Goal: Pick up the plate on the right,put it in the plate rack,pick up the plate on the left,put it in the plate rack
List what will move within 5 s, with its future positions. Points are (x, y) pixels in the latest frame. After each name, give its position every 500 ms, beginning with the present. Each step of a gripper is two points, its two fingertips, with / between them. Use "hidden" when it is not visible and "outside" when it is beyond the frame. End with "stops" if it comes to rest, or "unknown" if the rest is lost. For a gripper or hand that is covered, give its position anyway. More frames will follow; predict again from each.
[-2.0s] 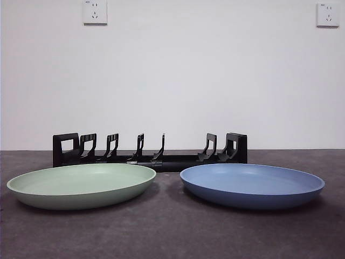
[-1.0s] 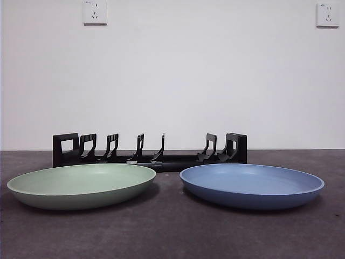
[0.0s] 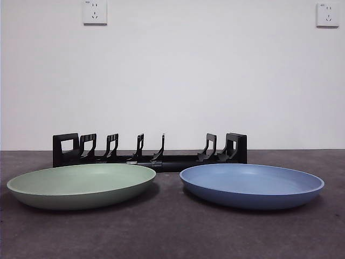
blue plate: (252, 186) (252, 186) (252, 186) (252, 186) (246, 186) (238, 155) (230, 106) (225, 64) (223, 45) (220, 44) (218, 44)
left gripper: outside outside outside outside (66, 16)/(86, 0) (113, 19)/(128, 0) (149, 27)/(162, 6) (163, 54)/(183, 22) (167, 56)/(184, 28) (172, 49)/(176, 34) (172, 51)/(176, 36)
right gripper: outside (303, 65)/(344, 84) (284, 147)/(338, 165) (287, 176)/(332, 193) (299, 188)/(313, 189) (291, 153)/(303, 153) (285, 104)/(294, 106) (282, 63)/(291, 67) (282, 47)/(291, 52) (281, 46)/(291, 51) (278, 44)/(291, 50)

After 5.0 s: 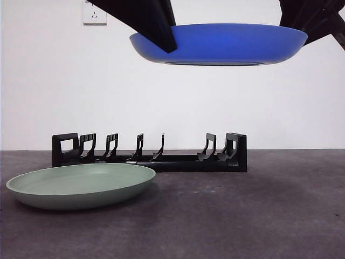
blue plate: (218, 44) (194, 55) (165, 27) (111, 50) (107, 84) (101, 106) (96, 121) (97, 124) stops
black plate rack: (150, 157) (150, 157) (150, 157) (150, 157) (150, 157) (149, 157) (145, 157) (142, 158) stops
left gripper: (172, 51)/(176, 36) (174, 51)/(176, 38) outside (114, 14)/(114, 10) (109, 53)/(109, 49) (105, 79)/(106, 75) (100, 98)/(104, 95) (90, 84)/(101, 81) (74, 21)/(81, 19) outside outside
right gripper: (278, 44)/(291, 50) (246, 9)/(277, 44) outside outside outside outside outside outside outside (198, 23)/(228, 57) (142, 124)/(179, 142)

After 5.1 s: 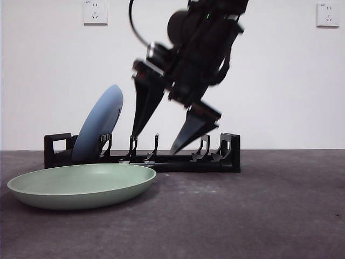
green plate: (81, 186) (81, 186) (81, 186) (75, 185) (136, 88) (146, 39) (149, 34) (153, 33) (160, 40) (181, 27) (157, 61)
left gripper: outside outside outside outside (50, 19)/(94, 4) (74, 51)/(119, 20) (95, 45)/(106, 27) (102, 39)/(107, 26) (107, 42)/(111, 30) outside (164, 48)/(166, 44)
right gripper: (134, 138)/(172, 154) (131, 173)/(169, 186) (137, 177)/(154, 182) (145, 174)/(150, 175) (202, 87)/(207, 90) (216, 53)/(223, 57) (216, 57)/(221, 63) (216, 57)/(223, 65) (202, 30)/(234, 56) outside outside

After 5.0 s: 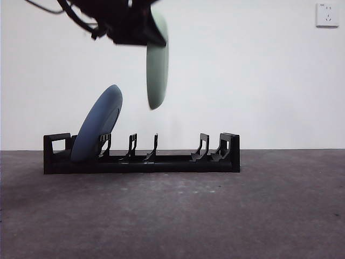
green plate: (157, 59) (151, 104) (146, 123) (151, 124) stops
left gripper: (164, 46)/(166, 42) (161, 93)/(162, 89) (156, 114)/(158, 111) (146, 111)/(162, 109) (129, 55)/(146, 47) outside outside outside outside outside outside

